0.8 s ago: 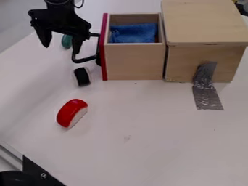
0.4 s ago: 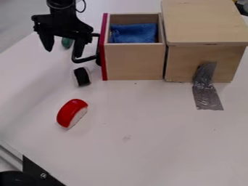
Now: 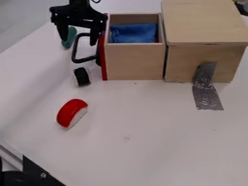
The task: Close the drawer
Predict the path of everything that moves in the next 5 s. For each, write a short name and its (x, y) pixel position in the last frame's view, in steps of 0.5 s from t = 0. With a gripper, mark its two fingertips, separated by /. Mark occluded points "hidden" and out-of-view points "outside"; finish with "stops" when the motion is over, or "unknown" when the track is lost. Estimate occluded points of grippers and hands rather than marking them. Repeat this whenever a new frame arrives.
wooden drawer with red front: (130, 47) (130, 47) (130, 47) (131, 48) (133, 48) (134, 48) (137, 47) (140, 46) (143, 47) (157, 47) (169, 48)
black robot gripper: (65, 42)/(92, 46) (67, 36)/(94, 41) (66, 39)/(93, 43) (68, 41)/(95, 45) (70, 43)/(96, 47) (71, 44)/(98, 48) (76, 39)/(101, 43) (79, 36)/(104, 40) (82, 35)/(107, 40) (94, 34)/(119, 40) (105, 32)/(130, 39)

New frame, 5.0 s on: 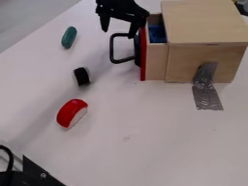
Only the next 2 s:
wooden drawer with red front: (169, 48) (169, 48) (187, 48) (188, 48) (189, 48)
black robot gripper: (105, 32)/(130, 39) (106, 31)/(130, 38) (122, 34)/(146, 42) (124, 38)/(148, 43) (125, 41)/(150, 44)

